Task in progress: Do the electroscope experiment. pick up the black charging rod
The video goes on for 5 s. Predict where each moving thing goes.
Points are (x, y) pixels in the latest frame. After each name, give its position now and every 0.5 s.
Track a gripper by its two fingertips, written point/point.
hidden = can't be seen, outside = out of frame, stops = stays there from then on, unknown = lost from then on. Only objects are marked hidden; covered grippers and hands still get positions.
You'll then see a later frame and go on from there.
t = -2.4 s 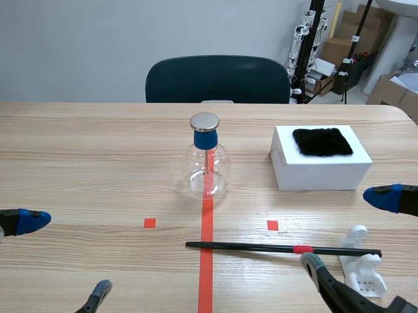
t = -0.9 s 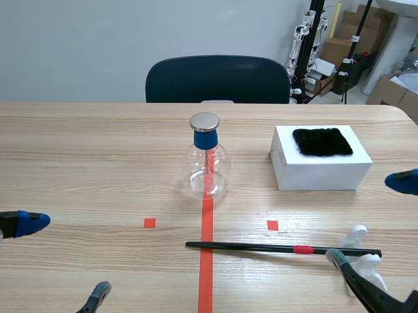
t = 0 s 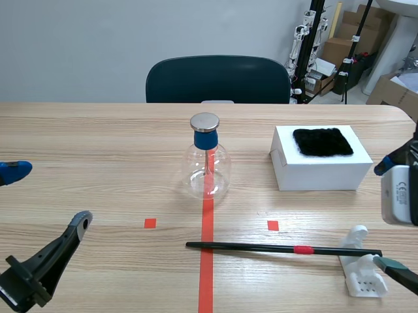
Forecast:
robot's left gripper: (31, 172)/(85, 213) (25, 178)/(65, 211) (38, 190)/(72, 231) (31, 209)/(66, 246) (33, 209)/(68, 248) (38, 213)/(73, 255) stops
robot's right gripper: (381, 264)/(380, 183) (363, 259)/(356, 183) (342, 255)/(332, 186) (321, 266)/(309, 200) (315, 270)/(304, 210) (316, 304)/(303, 240) (303, 296)/(293, 234) (301, 299)/(291, 237) (305, 300)/(290, 239) (311, 299)/(296, 238) (316, 298)/(300, 237)

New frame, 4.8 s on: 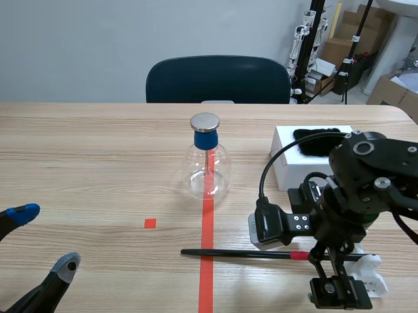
black charging rod with red band: (280, 255) (280, 255) (279, 257) (279, 259) (285, 250) (295, 233) (314, 180) (322, 185) (329, 179) (330, 176) (333, 187)
robot's right gripper: (316, 298)/(300, 237) (310, 282)/(302, 249) (307, 277)/(301, 253) (305, 267)/(303, 260) (309, 256)/(307, 249) (322, 239)/(320, 232) (336, 195)/(335, 187) (349, 202)/(353, 194) (371, 201)/(380, 192) (366, 205)/(374, 196) (372, 210)/(381, 201)

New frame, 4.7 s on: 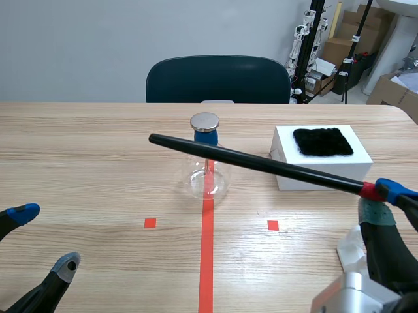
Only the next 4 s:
black charging rod with red band: (329, 181) (336, 191) (340, 190) (339, 190) stops
robot's right gripper: (368, 205)/(377, 196) (372, 216)/(379, 207) (378, 212)/(385, 204) stops

